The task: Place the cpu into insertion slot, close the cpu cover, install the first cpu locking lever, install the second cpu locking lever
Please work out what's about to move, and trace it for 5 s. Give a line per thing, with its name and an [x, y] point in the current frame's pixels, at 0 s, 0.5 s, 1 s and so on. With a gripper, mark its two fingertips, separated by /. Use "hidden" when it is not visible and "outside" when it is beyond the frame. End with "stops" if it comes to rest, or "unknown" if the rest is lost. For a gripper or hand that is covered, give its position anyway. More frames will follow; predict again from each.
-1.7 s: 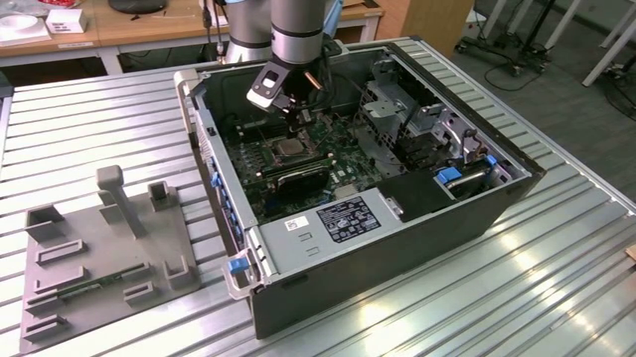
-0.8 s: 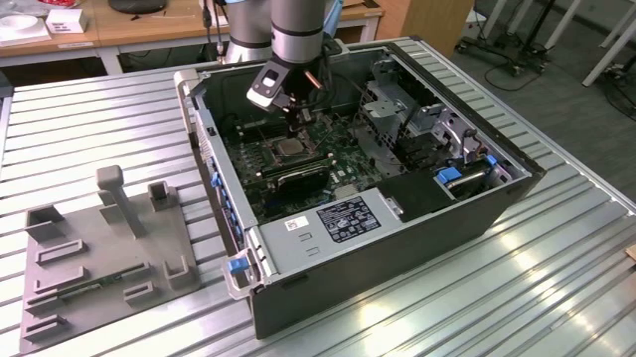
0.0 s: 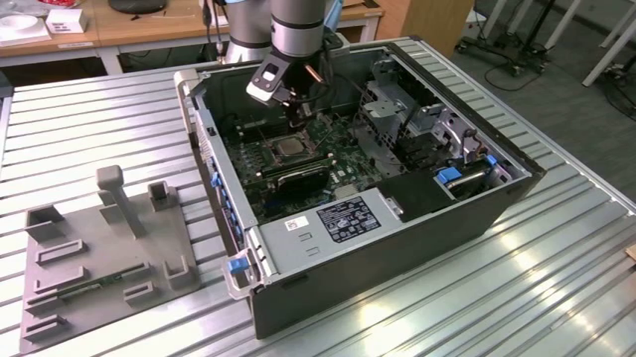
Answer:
gripper: [294, 135]/[294, 135] [295, 132]/[294, 132] [295, 130]/[295, 130] [295, 129]/[295, 129] [295, 129]/[295, 128] [296, 128]/[295, 128] [298, 128]/[297, 128] [299, 127]/[299, 127] stops

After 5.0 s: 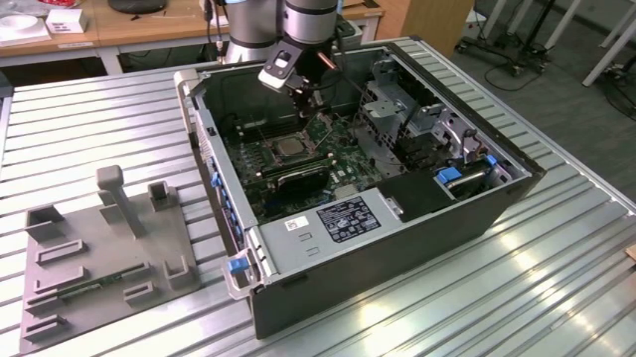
gripper: [304, 126]/[304, 126] [305, 126]/[305, 126] [305, 125]/[305, 125] [305, 123]/[305, 123] [306, 123]/[305, 123] [308, 122]/[308, 122] [312, 121]/[312, 121] [317, 120]/[317, 120] [323, 119]/[322, 119] [327, 118]/[327, 118] [331, 117]/[331, 117]

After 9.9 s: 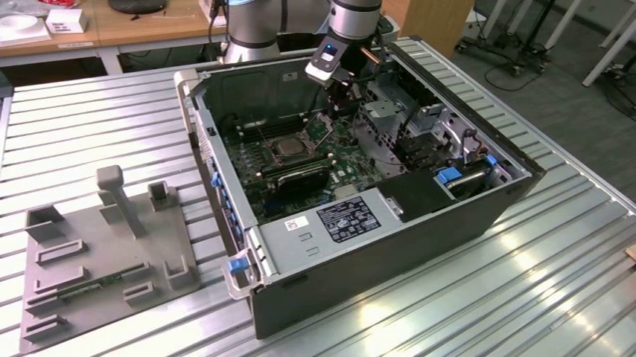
metal CPU cover frame: [317, 132] [317, 132] [317, 132] [317, 132] [317, 132] [315, 131] [312, 130] [307, 129] [303, 131] [299, 136] [296, 140]
gripper: [336, 119]/[335, 118] [336, 119]/[336, 119] [336, 121]/[336, 121] [336, 122]/[336, 122] [335, 122]/[335, 122] [331, 123]/[331, 123] [324, 125]/[324, 125] [318, 127]/[318, 127] stops

